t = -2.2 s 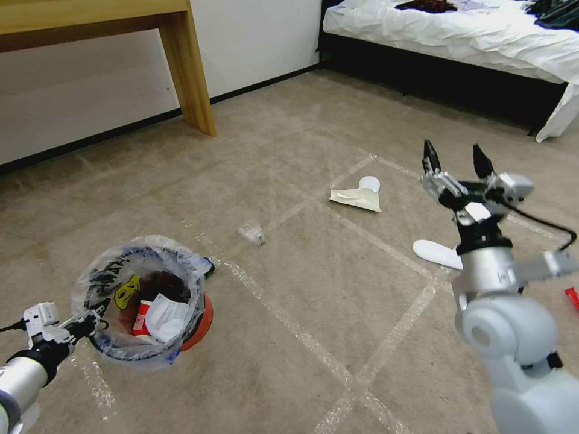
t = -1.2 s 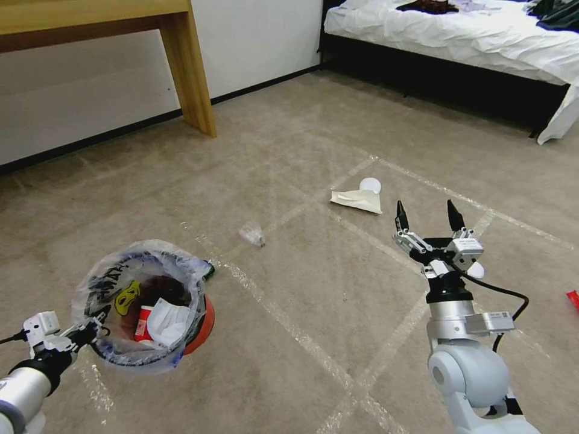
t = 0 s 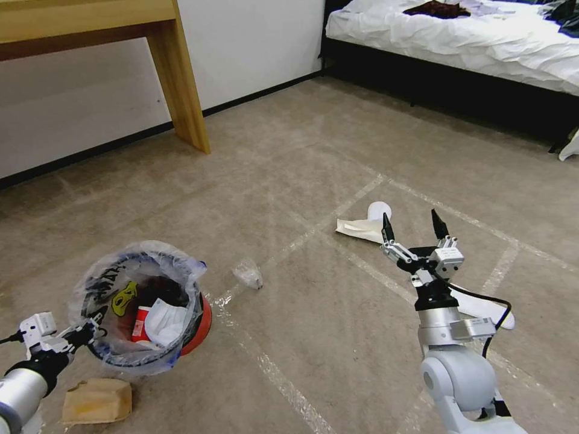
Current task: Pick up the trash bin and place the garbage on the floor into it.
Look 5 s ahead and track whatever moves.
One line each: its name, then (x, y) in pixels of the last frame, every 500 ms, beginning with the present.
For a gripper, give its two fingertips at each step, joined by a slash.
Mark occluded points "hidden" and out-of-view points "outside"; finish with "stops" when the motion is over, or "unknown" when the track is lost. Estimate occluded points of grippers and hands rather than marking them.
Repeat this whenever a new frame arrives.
crumpled clear plastic wrapper: (248, 274) (248, 274) (248, 274) (249, 274) (256, 273) (267, 272) (280, 271) (288, 271) (295, 271) (301, 272) (306, 272)

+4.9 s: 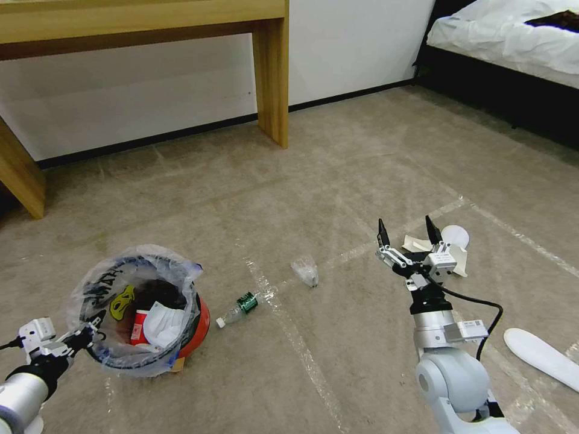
crumpled clear plastic wrapper: (306, 272) (308, 273) (310, 279) (310, 287) stops
robot's right gripper: (429, 219)/(382, 221) (428, 220)/(381, 223) (428, 220)/(381, 223) (428, 221)/(381, 224) (427, 222)/(381, 224) (427, 222)/(381, 225) (426, 221)/(380, 225) (422, 218)/(376, 223) (415, 211)/(371, 216) (413, 206)/(369, 210) (409, 203)/(366, 207)

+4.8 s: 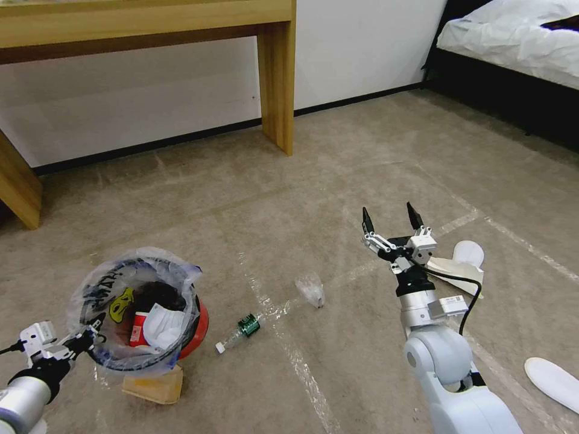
red trash bin with plastic liner: (139, 313) (139, 316) (139, 316) (132, 319) (129, 323) (125, 327) (122, 330) (120, 332) (122, 330) (128, 323) (147, 309)
crumpled clear plastic wrapper: (310, 290) (310, 290) (310, 290) (310, 290) (310, 290) (310, 290) (310, 290) (309, 290) (309, 281) (302, 259) (272, 213)
robot's left gripper: (102, 315)/(103, 315) (102, 321)/(103, 320) (104, 319)/(105, 318) (95, 322)/(95, 322) (92, 329)/(93, 329) (87, 333)/(87, 332) (85, 338)/(86, 337) (80, 339)/(81, 339) (83, 337)/(84, 337) (89, 329)/(90, 329) (109, 300)/(109, 300)
robot's right gripper: (410, 205)/(366, 209) (390, 196)/(349, 200) (343, 261)/(310, 264) (324, 286)/(294, 295) (323, 291)/(295, 301) (327, 289)/(301, 299) (326, 286)/(301, 295) (321, 289)/(306, 294) (317, 292)/(315, 293) (309, 262)/(309, 262) (280, 204)/(279, 204)

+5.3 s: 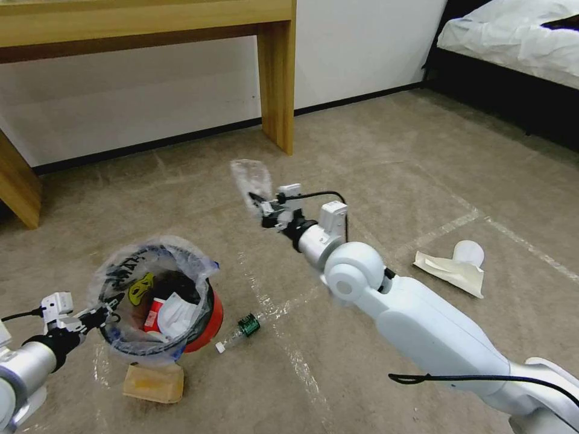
red trash bin with plastic liner: (157, 300) (172, 297) (162, 289) (161, 290) (161, 292) (159, 295) (159, 297) (161, 298) (164, 298) (163, 299) (158, 302)
crumpled clear plastic wrapper: (253, 186) (170, 199) (132, 265) (143, 275) (152, 280) (157, 277) (159, 278) (160, 285) (171, 308) (178, 318) (178, 317)
robot's left gripper: (120, 296)/(120, 295) (138, 288)/(138, 288) (130, 282)/(131, 282) (128, 282)/(129, 281) (129, 283)/(130, 283) (129, 284)/(129, 284) (129, 284)/(129, 283) (130, 285)/(130, 285) (132, 287)/(132, 287) (130, 289)/(131, 288) (125, 291)/(126, 291)
robot's right gripper: (255, 193)/(255, 193) (179, 208)/(179, 208) (148, 277)/(148, 277) (164, 297)/(163, 297) (166, 297)/(165, 297) (171, 291)/(171, 291) (176, 287)/(176, 287) (174, 293)/(171, 296) (184, 283)/(161, 302) (189, 275)/(151, 305) (174, 245)/(126, 275)

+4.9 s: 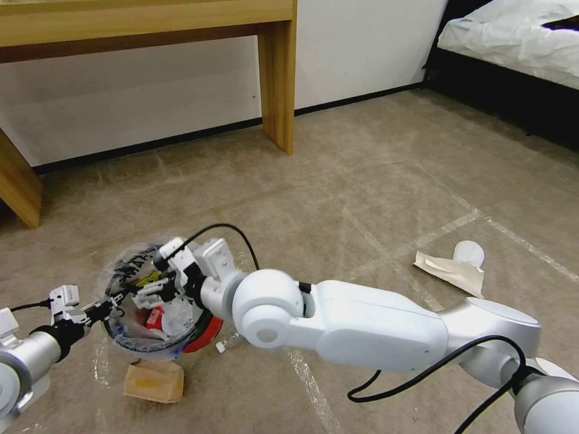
red trash bin with plastic liner: (159, 301) (154, 304) (149, 306) (145, 312) (141, 314) (139, 315) (138, 316) (136, 318) (134, 320) (130, 323) (130, 324)
crumpled clear plastic wrapper: (179, 316) (173, 318) (167, 319) (166, 325) (166, 325) (164, 326) (163, 327) (162, 329) (160, 331) (156, 333) (157, 335)
robot's left gripper: (126, 291)/(127, 290) (121, 294)/(121, 294) (111, 298)/(112, 298) (110, 309)/(110, 309) (106, 314)/(107, 314) (104, 315)/(105, 315) (102, 318)/(103, 318) (101, 319)/(101, 319) (99, 322)/(100, 321) (94, 325)/(94, 325) (94, 327)/(94, 327)
robot's right gripper: (176, 255)/(131, 286) (223, 157)/(173, 168) (387, 122)/(345, 123) (493, 170)/(442, 166) (487, 216)/(435, 208) (480, 221)/(429, 213) (476, 221)/(426, 214) (468, 221)/(419, 215) (463, 221)/(415, 216) (449, 223)/(402, 219) (418, 207)/(374, 208)

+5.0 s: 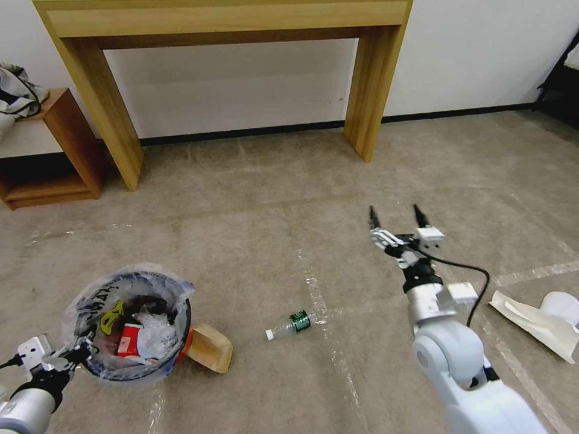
red trash bin with plastic liner: (130, 324) (138, 318) (143, 317) (140, 320) (139, 321) (138, 321) (138, 322) (138, 322) (136, 323) stops
crumpled clear plastic wrapper: (157, 335) (166, 327) (170, 326) (168, 329) (166, 331) (166, 331) (166, 331) (165, 332) stops
robot's left gripper: (94, 327)/(94, 327) (104, 320)/(104, 319) (110, 319)/(111, 319) (108, 323)/(109, 322) (106, 325)/(107, 325) (104, 325)/(105, 325) (105, 326)/(105, 326) (105, 327)/(105, 327) (103, 327)/(104, 327) stops
robot's right gripper: (418, 207)/(374, 208) (363, 241)/(329, 260) (344, 265)/(322, 297) (291, 268)/(285, 307) (281, 281)/(278, 316) (291, 309)/(288, 344) (310, 316)/(307, 350) (318, 308)/(314, 340) (312, 303)/(308, 334) (309, 306)/(305, 336) (308, 304)/(303, 333)

